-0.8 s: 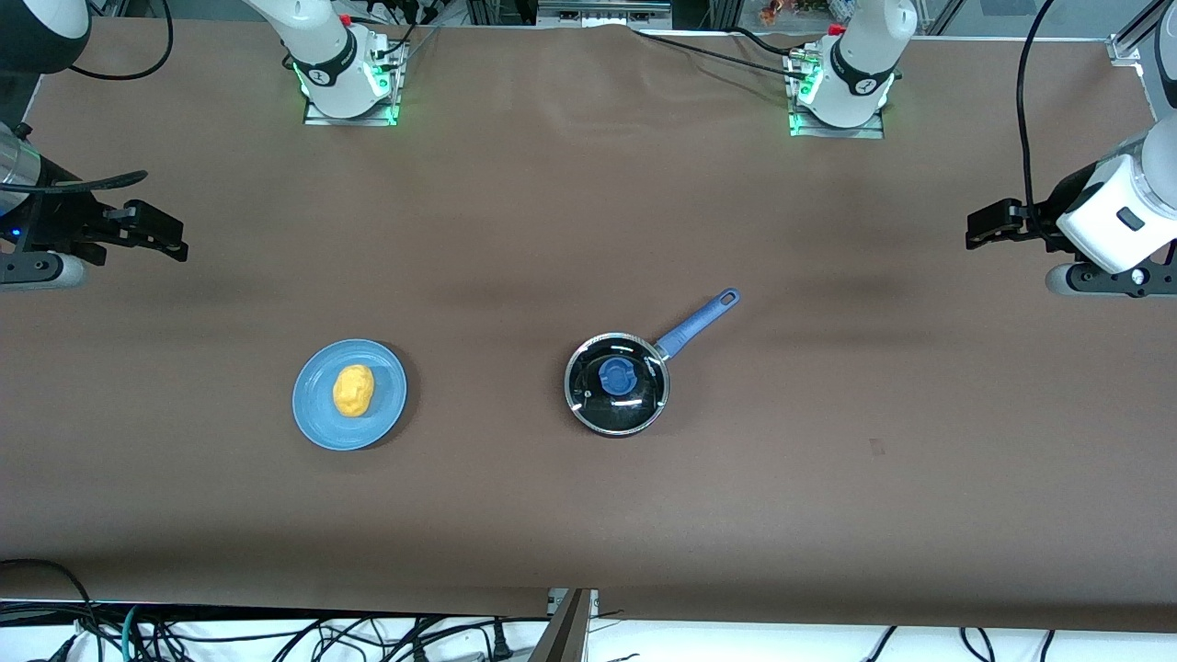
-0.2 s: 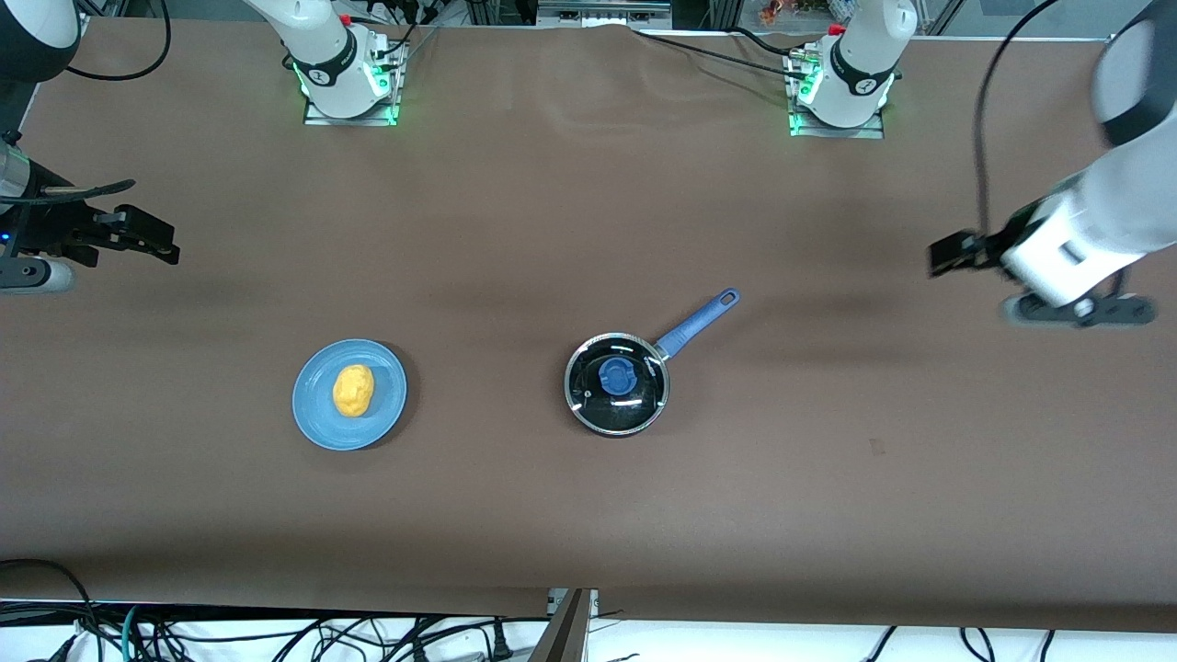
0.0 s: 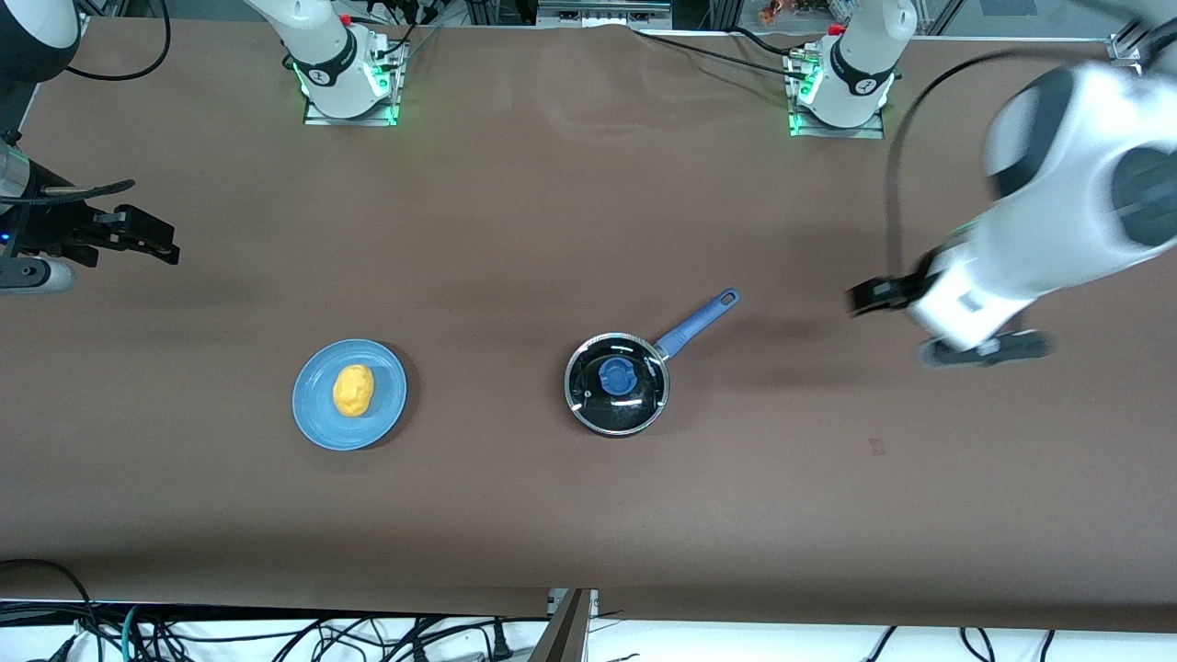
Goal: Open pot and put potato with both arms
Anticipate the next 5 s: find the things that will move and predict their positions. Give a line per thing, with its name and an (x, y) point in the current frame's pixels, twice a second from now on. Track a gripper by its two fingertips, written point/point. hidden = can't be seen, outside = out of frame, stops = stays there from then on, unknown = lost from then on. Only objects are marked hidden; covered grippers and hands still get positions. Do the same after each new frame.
glass lid with blue knob: (616, 383) (616, 383) (616, 383) (616, 383) (616, 383) (616, 383) (633, 389) (746, 408) (910, 420) (996, 396) (982, 366)
yellow potato: (353, 390) (353, 390) (353, 390) (353, 390) (353, 390) (353, 390) (351, 390) (412, 380) (522, 368) (601, 373) (616, 392)
robot's left gripper: (855, 310)/(919, 305) (682, 363)/(735, 348) (610, 377)/(662, 359) (584, 374)/(636, 361) (590, 376)/(633, 366) (596, 376)/(629, 369) (605, 376)/(640, 369) (704, 406)/(742, 406) (905, 403)/(942, 417) (995, 378)/(1027, 396) (980, 351)/(1010, 366)
robot's right gripper: (99, 259)/(173, 257) (99, 259)/(173, 257) (99, 259)/(173, 257) (168, 294)/(231, 291) (293, 376)/(345, 373) (328, 392)/(376, 391) (335, 392)/(368, 392) (376, 382)/(405, 389) (513, 366)/(538, 384) (586, 360)/(615, 384) (474, 370)/(518, 396)

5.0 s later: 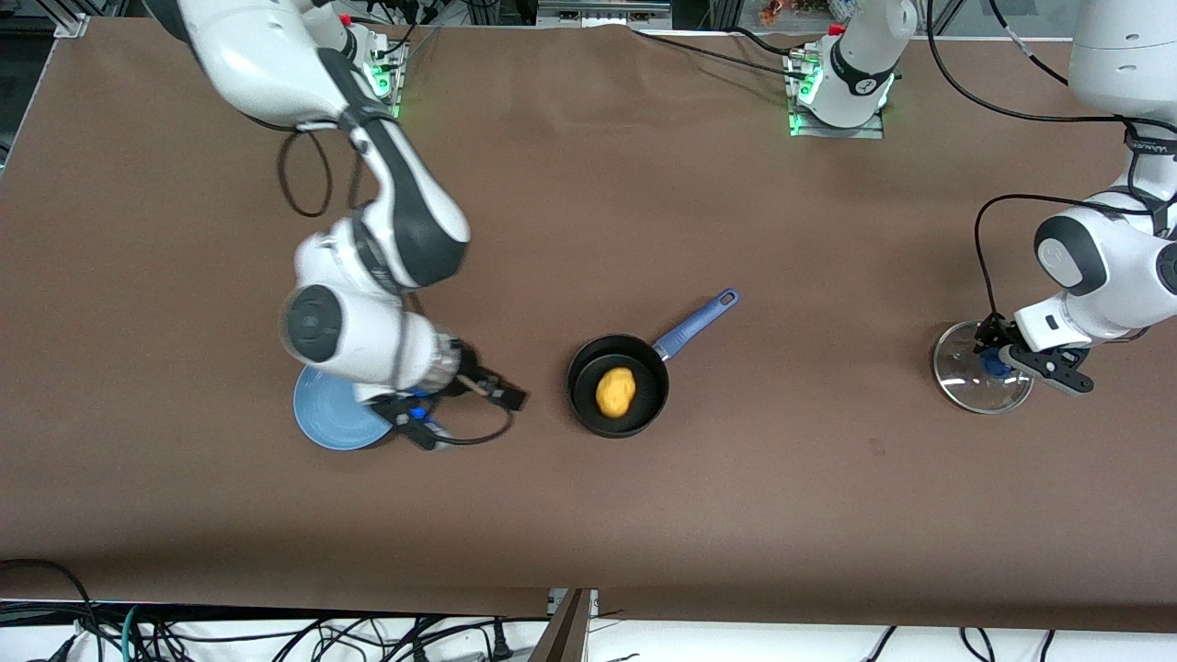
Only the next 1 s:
robot's left gripper: (980, 351)/(1010, 366) (974, 343)/(1022, 364) (984, 300)/(1046, 308)
robot's right gripper: (479, 369)/(523, 396) (242, 332)/(303, 341) (135, 201)/(202, 212)

